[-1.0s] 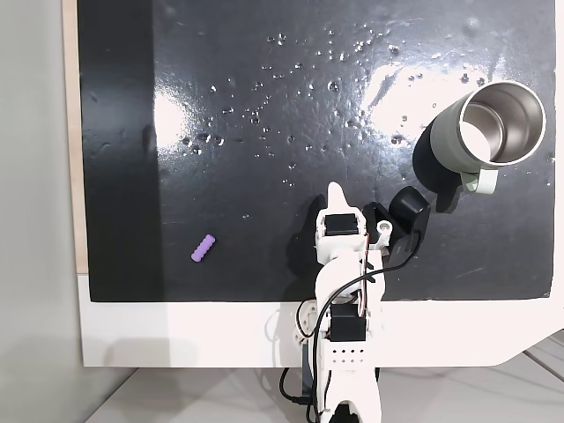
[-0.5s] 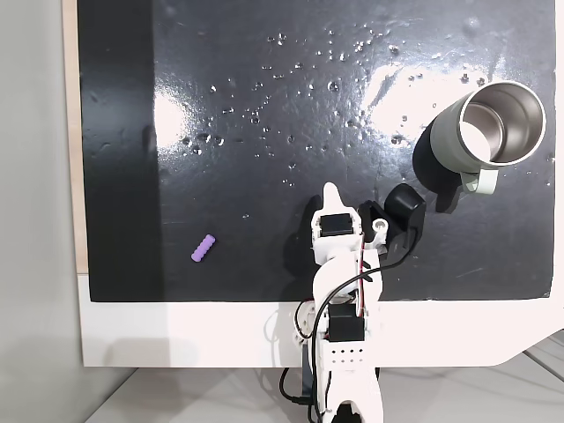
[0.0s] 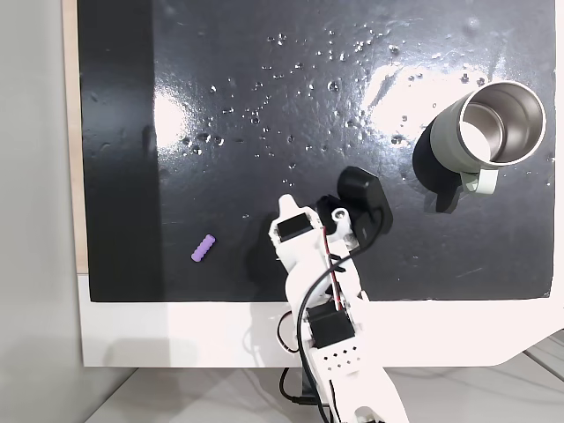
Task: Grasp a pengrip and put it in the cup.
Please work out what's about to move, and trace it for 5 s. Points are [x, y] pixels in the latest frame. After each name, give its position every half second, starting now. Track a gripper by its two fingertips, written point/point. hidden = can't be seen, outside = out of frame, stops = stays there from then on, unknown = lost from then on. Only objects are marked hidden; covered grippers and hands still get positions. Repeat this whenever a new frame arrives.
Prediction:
gripper: [291, 195]/[291, 195] [235, 213]/[233, 210] [226, 232]/[208, 214] [216, 248]/[197, 233] [214, 251]/[200, 241] [213, 251]/[212, 250] [267, 220]/[266, 219] [357, 204]/[357, 203] [436, 183]/[435, 182] [498, 151]/[498, 150] [511, 138]/[511, 133]

